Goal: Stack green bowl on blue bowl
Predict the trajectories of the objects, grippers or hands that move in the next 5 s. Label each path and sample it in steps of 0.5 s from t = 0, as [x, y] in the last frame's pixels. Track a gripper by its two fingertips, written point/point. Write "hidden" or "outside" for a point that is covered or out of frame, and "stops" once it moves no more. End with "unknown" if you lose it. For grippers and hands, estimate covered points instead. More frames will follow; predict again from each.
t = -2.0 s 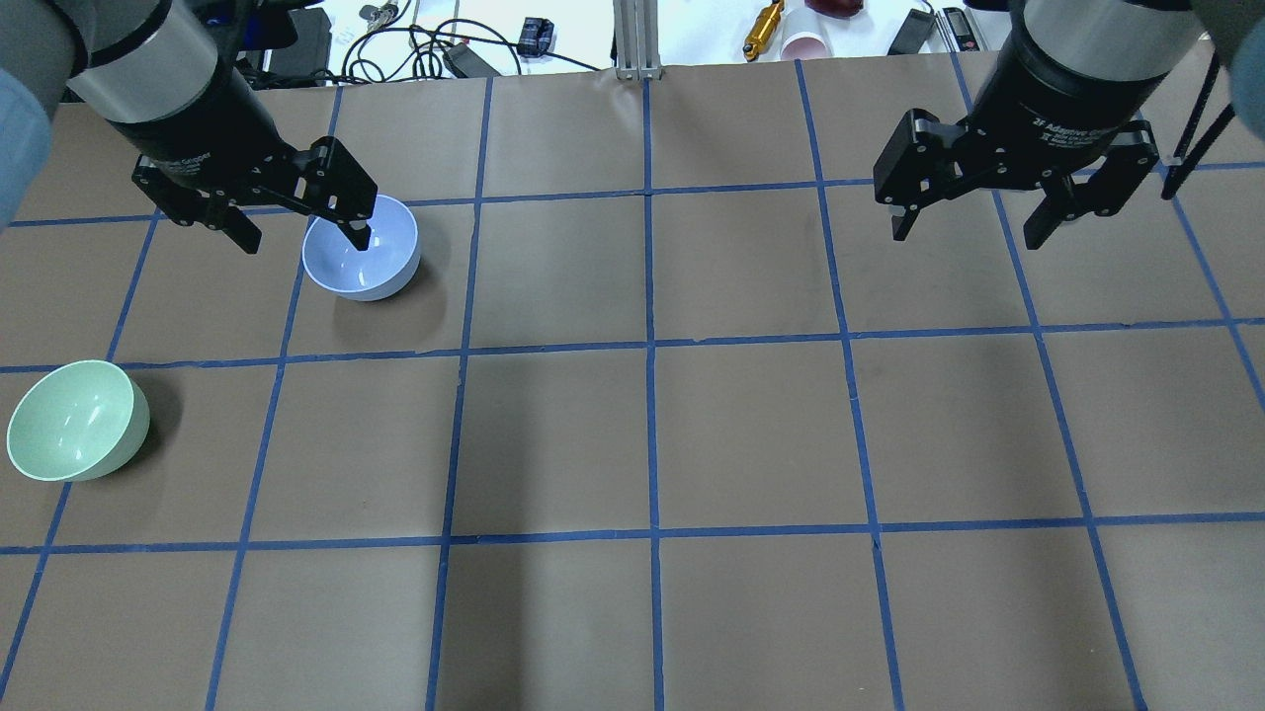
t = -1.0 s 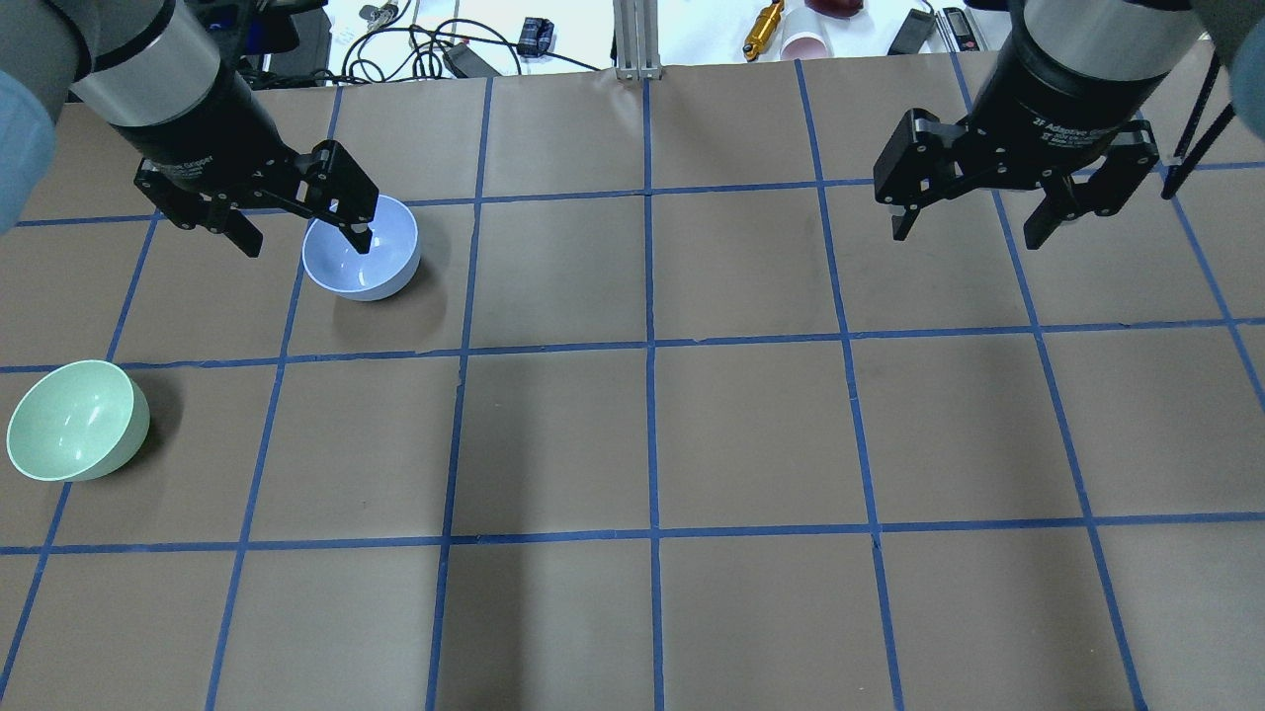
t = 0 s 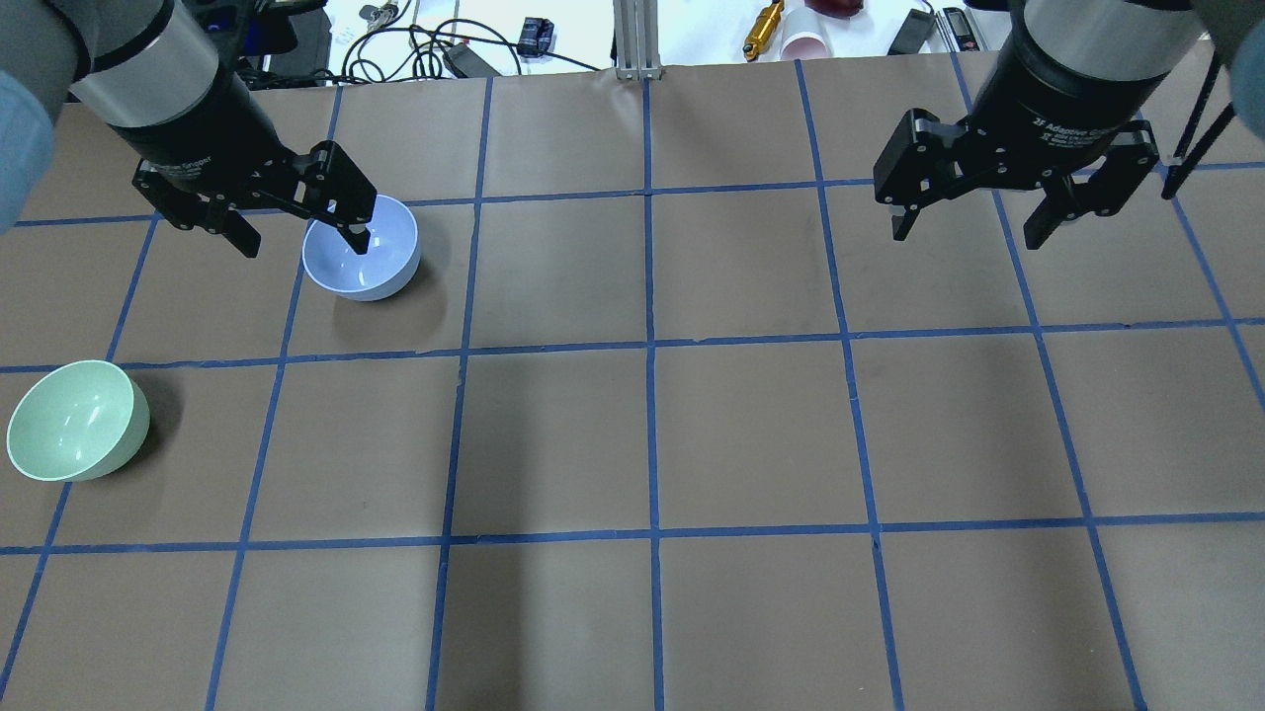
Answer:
robot's left gripper: [260, 249]/[360, 245] [176, 263]/[272, 256] [63, 316]/[147, 308] [10, 345]/[88, 338] outside/[38, 372] outside/[28, 404] [4, 409]/[60, 411] [29, 423]/[81, 424] [58, 429]/[73, 430] stops

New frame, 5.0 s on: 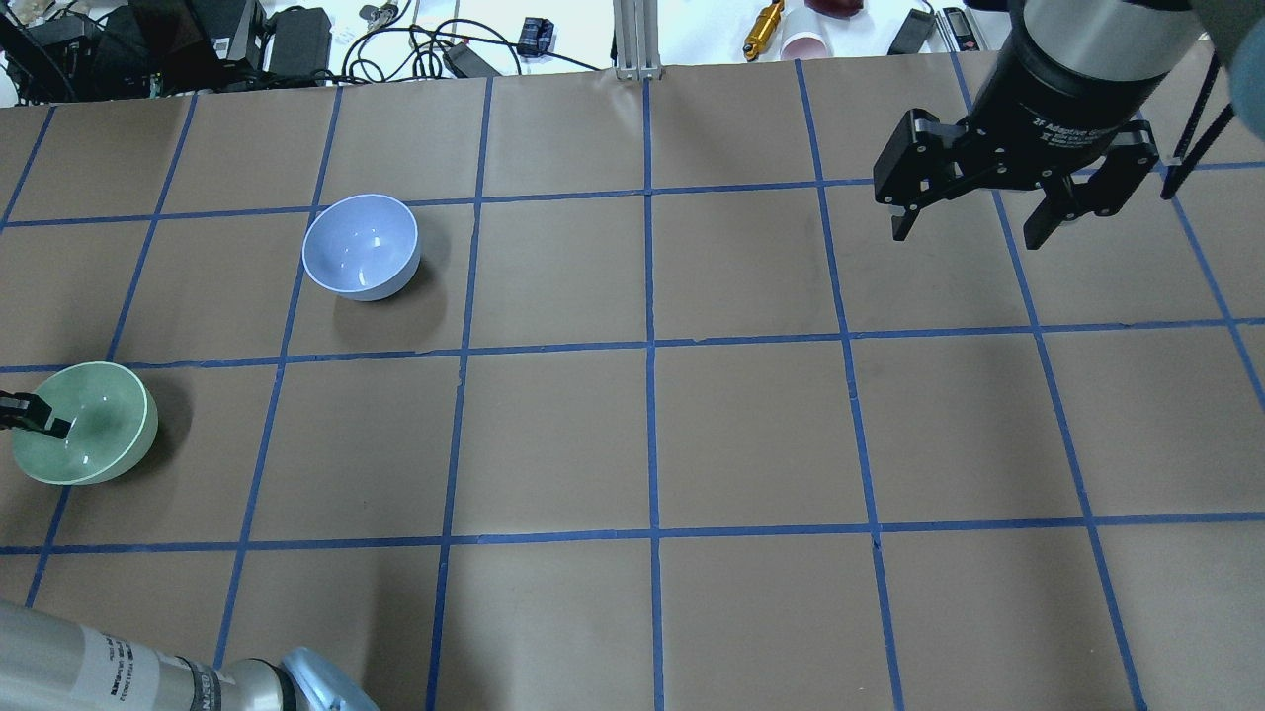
green bowl: [83, 423] [85, 423] [85, 419] [90, 406] [103, 373] [145, 323] [210, 260] [263, 231] [291, 223] [319, 214] [339, 213]
robot's left gripper: [62, 431]/[67, 431] [61, 430]/[65, 430] [62, 427]/[67, 427] [66, 416]/[70, 415] [76, 388]/[80, 387] [121, 340]/[125, 340] [184, 282]/[188, 281] [240, 255]/[244, 254] [266, 235]/[270, 234] [295, 233]/[299, 232] [306, 241]/[311, 239]

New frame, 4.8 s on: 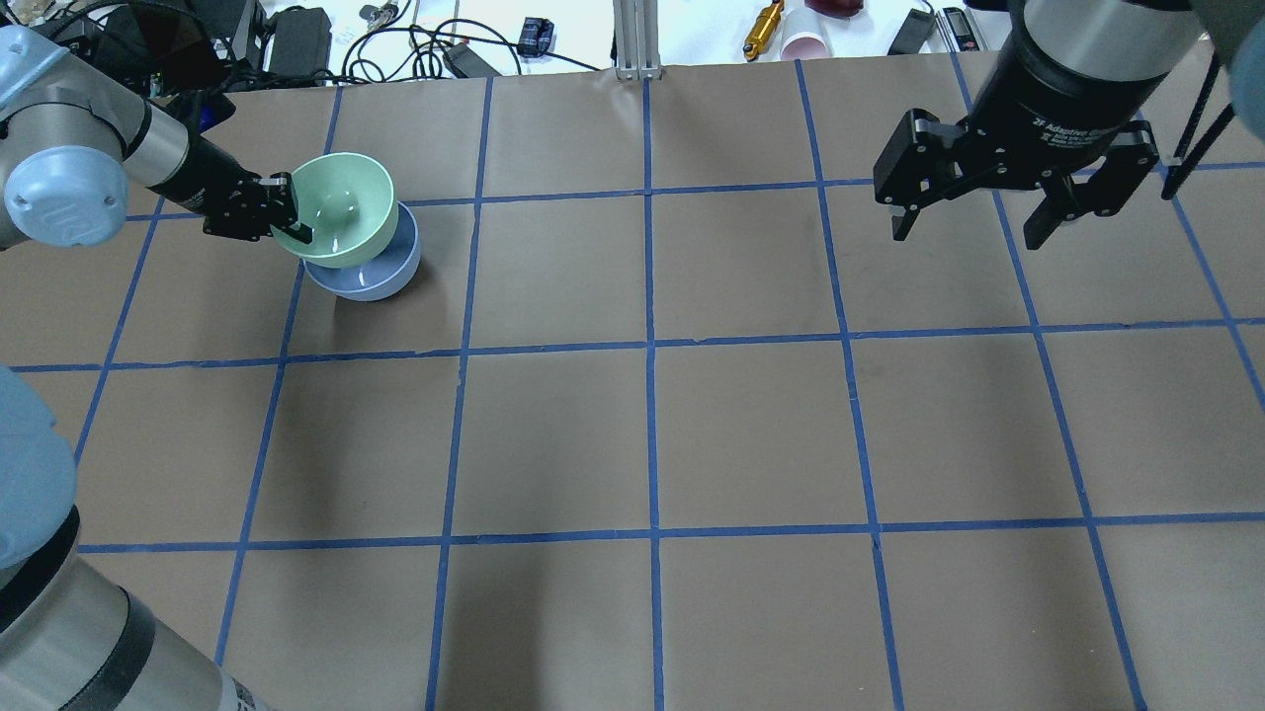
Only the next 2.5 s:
green bowl: [336, 209] [343, 219] [350, 230] [356, 239] stops
robot's left gripper: [304, 239]/[309, 237] [292, 242]/[323, 227] [259, 228]/[322, 202] [265, 210]/[348, 199] [267, 227]/[360, 223] [280, 220]/[377, 222]

